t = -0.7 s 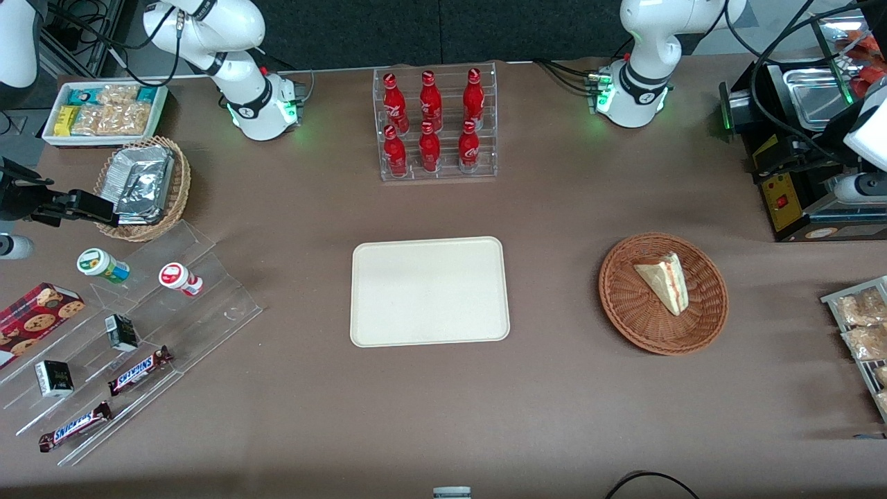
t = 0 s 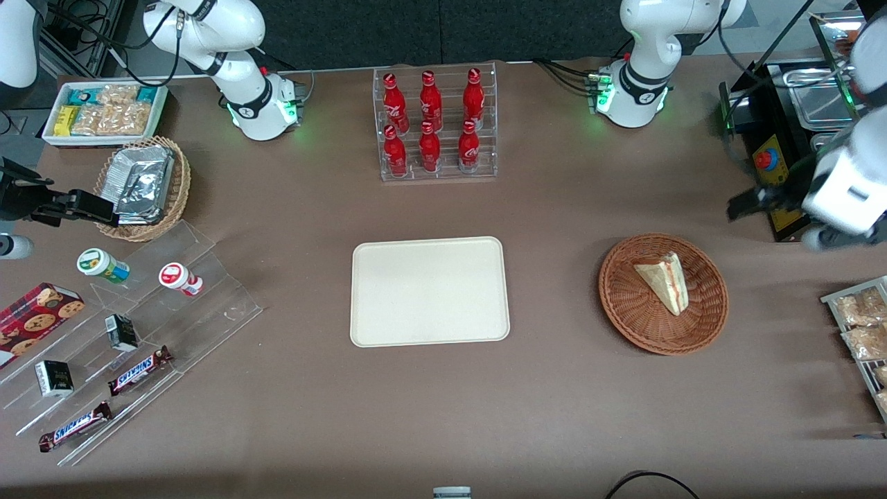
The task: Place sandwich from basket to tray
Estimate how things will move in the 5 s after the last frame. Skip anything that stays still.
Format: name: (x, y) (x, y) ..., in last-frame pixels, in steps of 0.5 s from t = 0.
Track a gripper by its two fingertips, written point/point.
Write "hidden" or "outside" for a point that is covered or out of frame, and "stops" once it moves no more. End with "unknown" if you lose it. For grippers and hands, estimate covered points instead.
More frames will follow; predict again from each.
triangular sandwich: (665, 281) (665, 281) (665, 281) (665, 281) (665, 281) (665, 281) (675, 286) (661, 289) (570, 289) (493, 294) (465, 296)
gripper: (731, 217)/(782, 208) (676, 281)/(712, 255) (661, 291)/(690, 264) (657, 286)/(684, 261) (657, 285)/(682, 260) (657, 279)/(671, 266) (669, 277)/(676, 271) (670, 279)/(676, 275) (554, 268)/(561, 265) (488, 279)/(495, 277) (462, 279)/(468, 278)

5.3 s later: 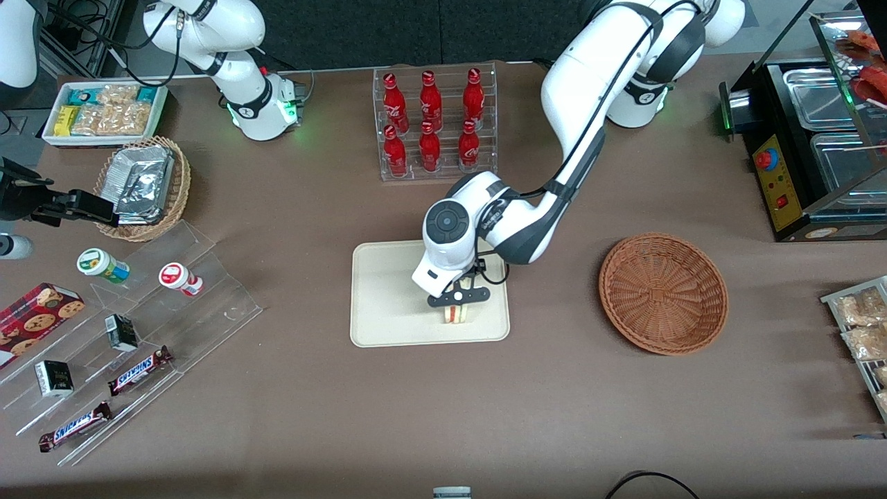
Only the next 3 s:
gripper: (454, 281)/(460, 280) (445, 279)/(453, 278) (446, 285)/(476, 278) (541, 276)/(586, 255) (637, 236)/(689, 219) (703, 193)/(758, 185) (744, 187)/(798, 178)

